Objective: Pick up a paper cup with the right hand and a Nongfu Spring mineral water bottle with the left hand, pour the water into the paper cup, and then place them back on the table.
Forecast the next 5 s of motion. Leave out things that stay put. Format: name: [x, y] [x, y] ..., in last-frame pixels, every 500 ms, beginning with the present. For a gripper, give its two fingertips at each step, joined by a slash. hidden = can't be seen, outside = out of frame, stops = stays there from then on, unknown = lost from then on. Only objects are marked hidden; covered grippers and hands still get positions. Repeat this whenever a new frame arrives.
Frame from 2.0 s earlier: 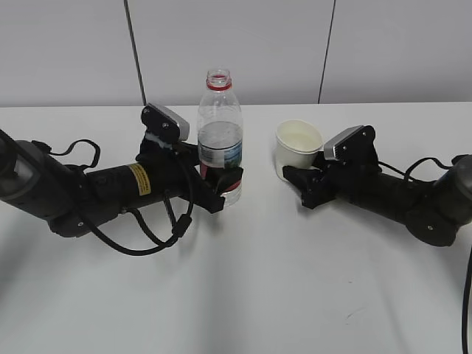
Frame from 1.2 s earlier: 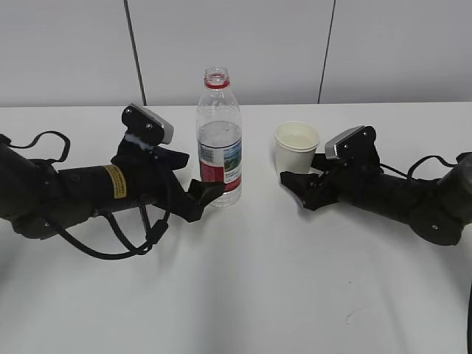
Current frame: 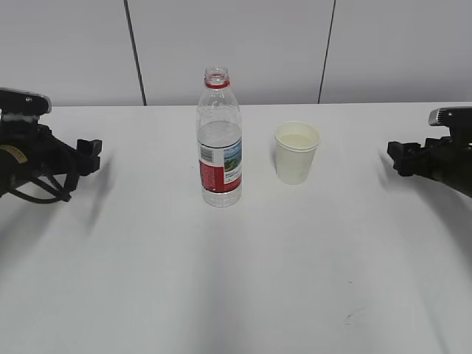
robot's left gripper: [60, 134]/[94, 142] [30, 112]/[65, 120] outside/[33, 160] outside/[12, 170] outside outside outside outside outside outside outside
robot's right gripper: [393, 148]/[424, 146] [434, 132]/[470, 130] [463, 150]/outside [466, 128]/outside outside outside outside outside outside outside outside

